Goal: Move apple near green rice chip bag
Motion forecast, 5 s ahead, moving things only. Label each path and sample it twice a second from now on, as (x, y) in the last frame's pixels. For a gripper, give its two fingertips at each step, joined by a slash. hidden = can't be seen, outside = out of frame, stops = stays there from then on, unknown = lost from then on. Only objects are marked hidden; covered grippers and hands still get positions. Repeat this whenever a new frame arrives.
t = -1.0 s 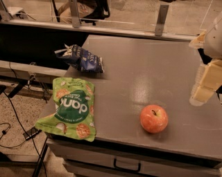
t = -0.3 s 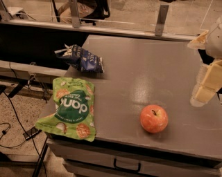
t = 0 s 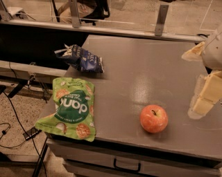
red apple: (154, 119) (154, 119) (154, 119) (153, 120) (150, 129) (148, 127) (149, 123) (140, 114) (131, 105) (113, 108) (103, 114)
robot gripper: (182, 57)/(193, 117) (167, 78)/(185, 141) (154, 94)/(174, 160) (144, 100)/(157, 157) (133, 114)/(139, 146) (130, 115)/(136, 142) (132, 111)/(136, 134) (124, 101)/(126, 123) (116, 92)/(116, 111) (99, 94)/(99, 115) (89, 100)/(88, 123)

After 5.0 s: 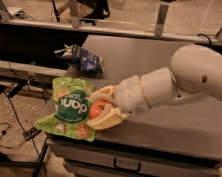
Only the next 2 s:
red apple: (103, 114) (100, 119) (100, 121) stops
robot gripper: (89, 100)/(88, 123) (87, 102)/(87, 133) (87, 98)/(90, 146) (99, 84)/(102, 149) (112, 81)/(115, 138)

